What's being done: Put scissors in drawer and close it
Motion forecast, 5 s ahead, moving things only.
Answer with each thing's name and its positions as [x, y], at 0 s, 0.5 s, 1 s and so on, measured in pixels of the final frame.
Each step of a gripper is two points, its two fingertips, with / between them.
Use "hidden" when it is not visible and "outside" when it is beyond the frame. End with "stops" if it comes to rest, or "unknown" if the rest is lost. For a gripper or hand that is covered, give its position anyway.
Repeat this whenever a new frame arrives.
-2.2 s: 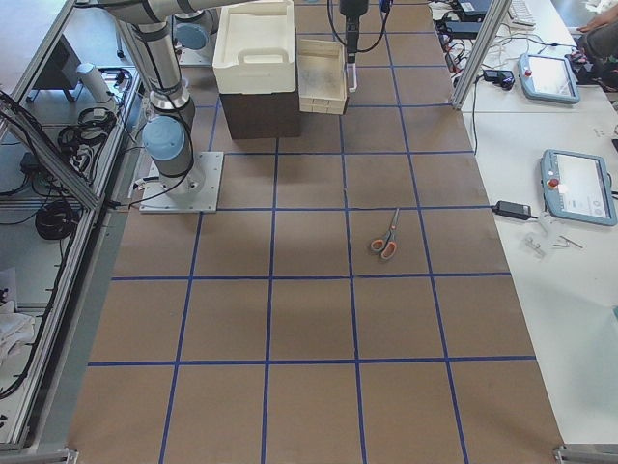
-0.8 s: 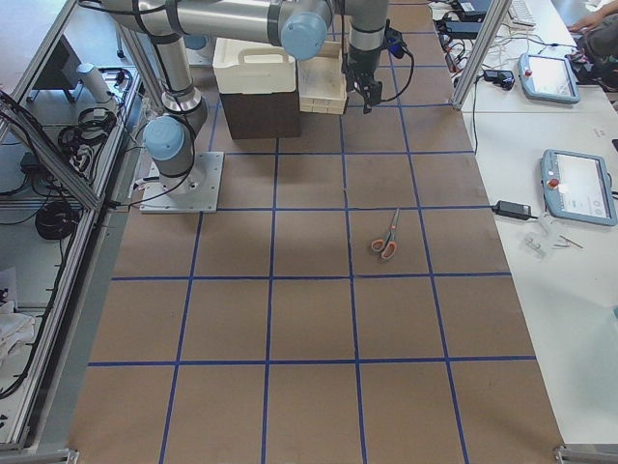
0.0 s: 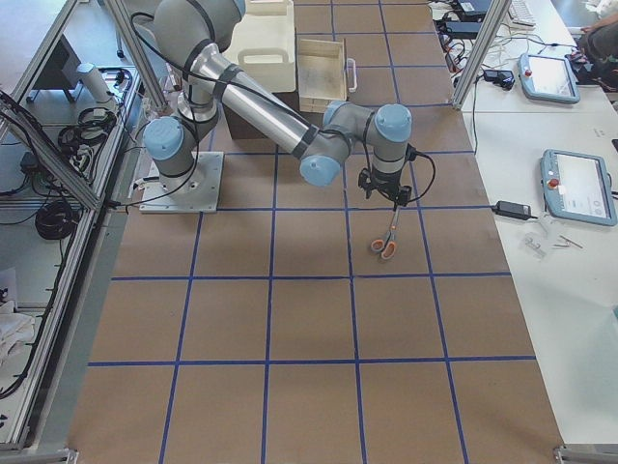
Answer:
orange-handled scissors: [387, 238] [387, 238] [387, 238] [387, 238] [387, 238] [388, 231] [389, 207] [391, 183] [376, 126] [349, 84] [331, 68]
robot's right gripper: [369, 195]/[395, 207] [373, 212]/[398, 221] [376, 221]/[403, 229] [376, 226]/[402, 232] [377, 231]/[400, 236] [381, 235]/[392, 238] [384, 230]/[395, 233] [387, 188]/[399, 190] [373, 121]/[384, 120] [343, 82]/[353, 82] [324, 68]/[334, 67]

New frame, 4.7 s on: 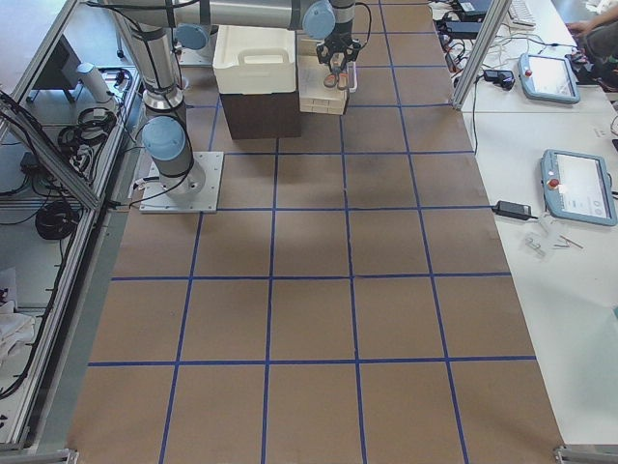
orange-handled scissors: [336, 71] [327, 67] [321, 65] [321, 68] [321, 71] [321, 74] [320, 76] stops
robot's right gripper: [331, 72]/[342, 72] [319, 67]/[329, 66] [316, 64]/[326, 64] [318, 69]/[328, 69] [318, 71]/[327, 71] [318, 75]/[327, 75] [316, 77]/[325, 77] [314, 78]/[323, 78] [312, 71]/[332, 71] [327, 52]/[352, 53] [333, 49]/[361, 54]

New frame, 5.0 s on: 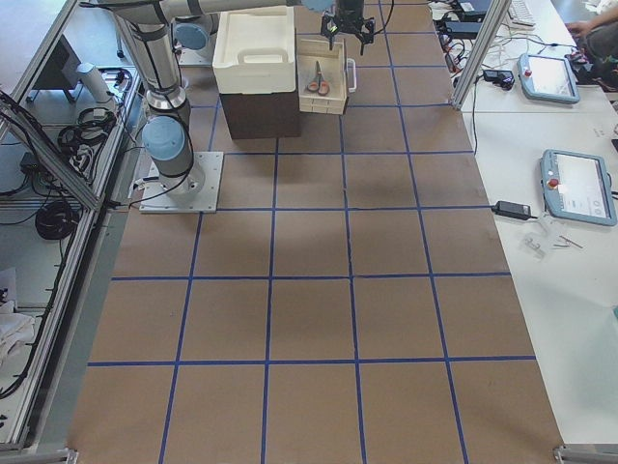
robot's left gripper: outside outside outside outside [346, 2]/[352, 15] [364, 36]/[369, 49] [370, 60]/[374, 74] [371, 69]/[373, 84] [370, 77]/[370, 92] [361, 82]/[361, 97] [357, 87]/[358, 102]
robot's right gripper: [333, 49]/[360, 54] [332, 48]/[357, 59] [331, 47]/[344, 64] [336, 48]/[337, 68] [335, 54]/[333, 73] [332, 55]/[331, 74] [331, 55]/[332, 74] [331, 55]/[332, 75] [331, 56]/[332, 75] [329, 57]/[329, 77] [327, 59]/[328, 78]

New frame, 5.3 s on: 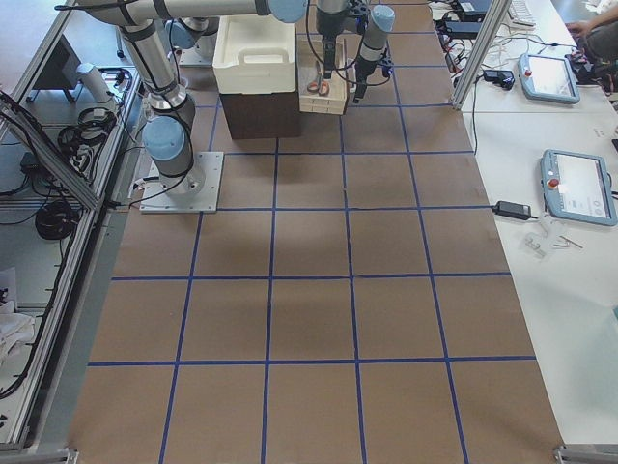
orange-handled scissors: [318, 80] [312, 79] [307, 79] [299, 78] [292, 78] hidden hidden hidden hidden hidden hidden
wooden drawer with white handle: [323, 76] [318, 76] [312, 75] [303, 74] [291, 73] [277, 72] stops
robot's left gripper: [355, 86]/[355, 101] [349, 83]/[350, 98] [343, 80]/[344, 95] [336, 76]/[337, 91] [324, 71]/[325, 86] [310, 65]/[311, 81] [305, 63]/[305, 80] [313, 63]/[313, 79] [326, 47]/[328, 62] [322, 19]/[323, 33] outside/[318, 10]

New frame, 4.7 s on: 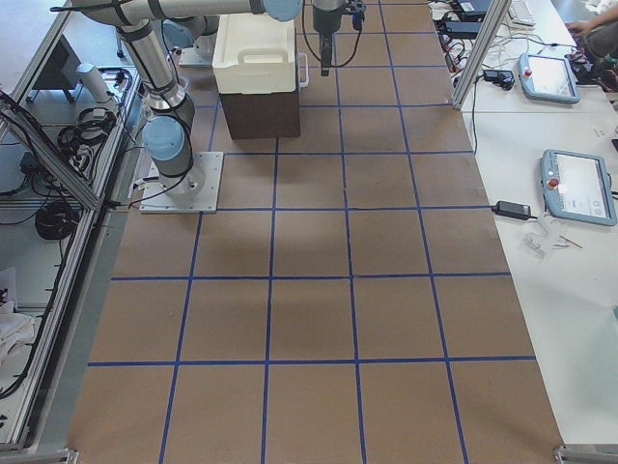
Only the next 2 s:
robot's left gripper: [317, 11]/[318, 24] outside outside outside outside

